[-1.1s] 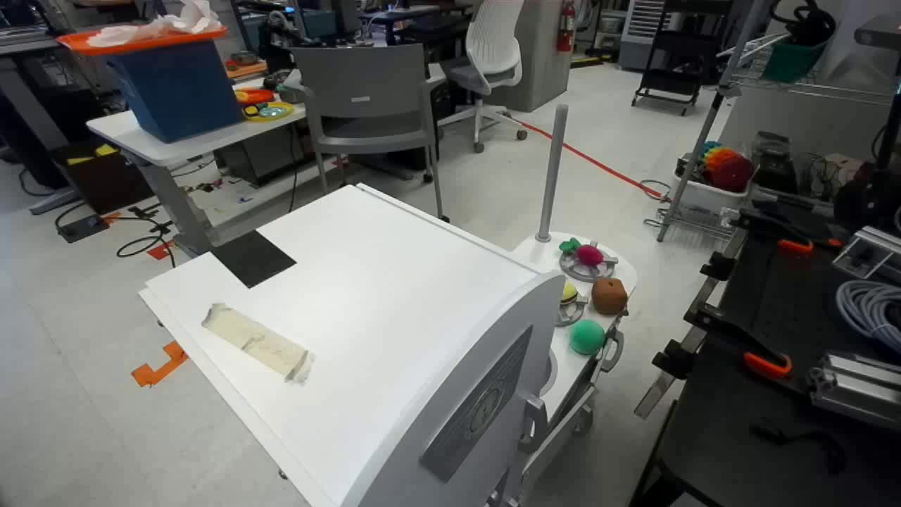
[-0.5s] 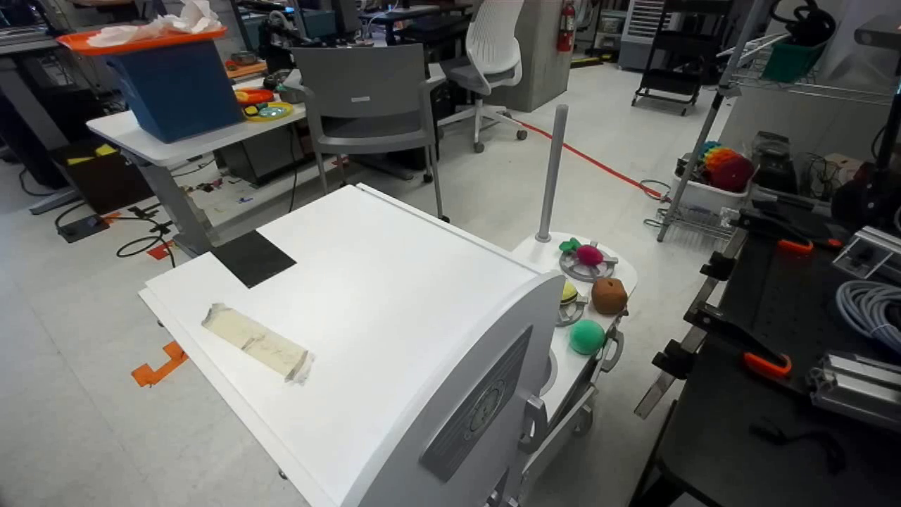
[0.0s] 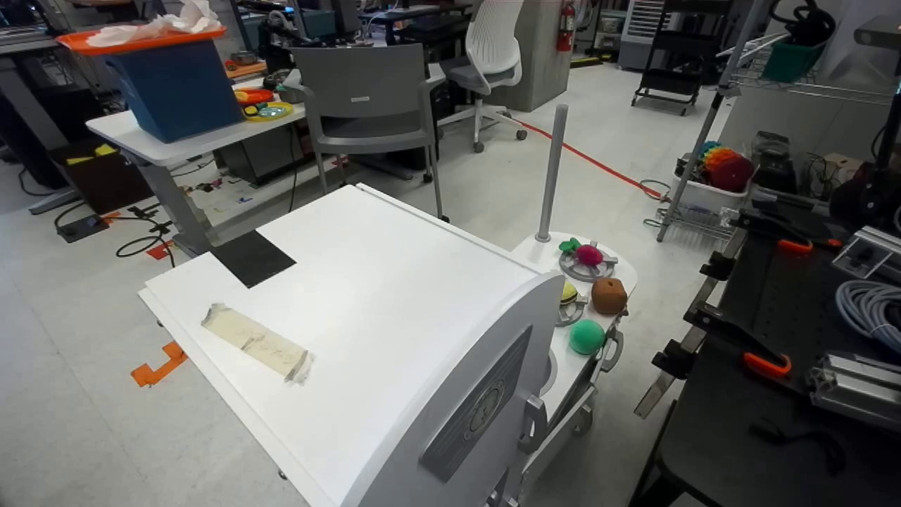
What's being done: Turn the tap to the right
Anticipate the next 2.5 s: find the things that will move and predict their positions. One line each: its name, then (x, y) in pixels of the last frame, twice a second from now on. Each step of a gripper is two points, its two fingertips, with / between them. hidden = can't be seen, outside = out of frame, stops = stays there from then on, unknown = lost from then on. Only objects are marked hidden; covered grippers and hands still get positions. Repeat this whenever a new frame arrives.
gripper: outside (675, 90)/(629, 119) (584, 185)/(542, 205) (532, 248)/(496, 271) (521, 285)/(485, 309) (531, 280)/(498, 305)

